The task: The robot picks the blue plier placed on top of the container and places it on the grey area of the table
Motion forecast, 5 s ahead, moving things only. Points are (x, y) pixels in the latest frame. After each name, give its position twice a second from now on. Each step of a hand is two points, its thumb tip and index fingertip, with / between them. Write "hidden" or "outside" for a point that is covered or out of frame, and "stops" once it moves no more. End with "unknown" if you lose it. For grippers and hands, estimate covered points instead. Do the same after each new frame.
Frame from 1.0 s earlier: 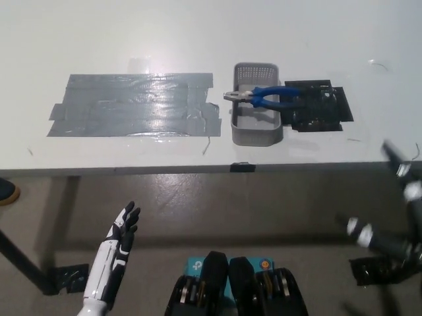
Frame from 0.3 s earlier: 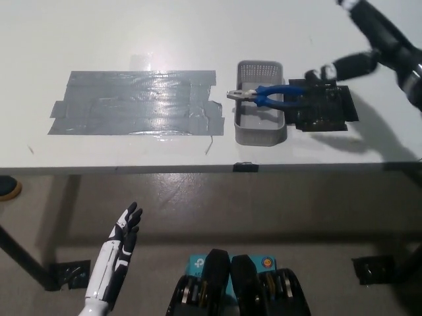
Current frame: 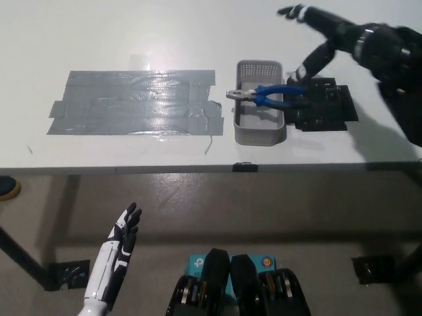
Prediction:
blue-handled pliers: (270, 97) (270, 97) (270, 97) (270, 97) (270, 97) (270, 97) (269, 97) (269, 97) (273, 85) (263, 46) (232, 41)
left robot hand: (132, 233)/(134, 203) (131, 234)/(133, 203) (130, 234)/(131, 201) (128, 232)/(130, 200) (127, 231)/(129, 197) (127, 229)/(129, 196) (127, 226)/(129, 192) (127, 225)/(129, 191) (125, 223)/(128, 190) (122, 224)/(125, 191) (121, 226)/(125, 192)
right robot hand: (289, 82)/(278, 12) (249, 104)/(235, 46) (260, 116)/(242, 61) (264, 117)/(246, 63) (269, 120)/(250, 67) (273, 125)/(253, 74) (272, 127)/(252, 80) (265, 126)/(256, 85) (266, 105)/(259, 71) (254, 64)/(247, 32) (223, 57)/(214, 28)

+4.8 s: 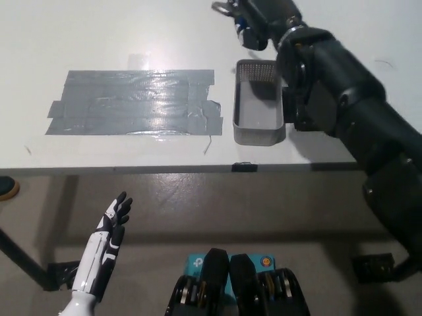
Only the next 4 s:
blue-handled pliers: (249, 23) (206, 69) (175, 108) (185, 122) (183, 128) stops
left robot hand: (121, 226)/(125, 192) (123, 227)/(126, 193) (125, 227)/(128, 192) (128, 224)/(132, 188) (130, 217)/(133, 180) (133, 198)/(136, 164) (137, 190)/(138, 161) (138, 190)/(138, 165) (136, 188)/(136, 164)
right robot hand: (241, 39)/(232, 10) (195, 84)/(187, 56) (158, 117)/(152, 87) (164, 108)/(159, 61) (171, 44)/(176, 19) (213, 1)/(243, 0) (267, 65)/(310, 22) (294, 154)/(347, 74) (307, 192)/(365, 120)

